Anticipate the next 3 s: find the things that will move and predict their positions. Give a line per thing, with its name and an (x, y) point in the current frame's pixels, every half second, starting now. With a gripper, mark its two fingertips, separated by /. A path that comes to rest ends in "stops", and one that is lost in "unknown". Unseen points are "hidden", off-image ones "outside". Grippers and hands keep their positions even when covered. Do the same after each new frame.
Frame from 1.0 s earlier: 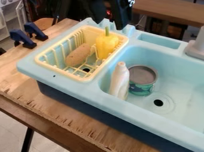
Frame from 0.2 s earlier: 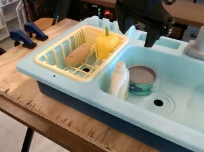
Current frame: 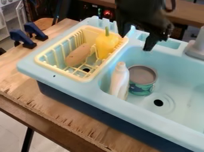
green and blue tin can: (142, 80) (142, 80) (141, 82) (155, 86) (168, 91) (175, 95) (185, 100)
black robot gripper: (122, 37)/(147, 50) (121, 56)/(143, 70) (122, 70)/(143, 84) (135, 75)/(157, 87) (149, 80)/(171, 89) (157, 87)/(179, 97) (165, 92)/(188, 103)

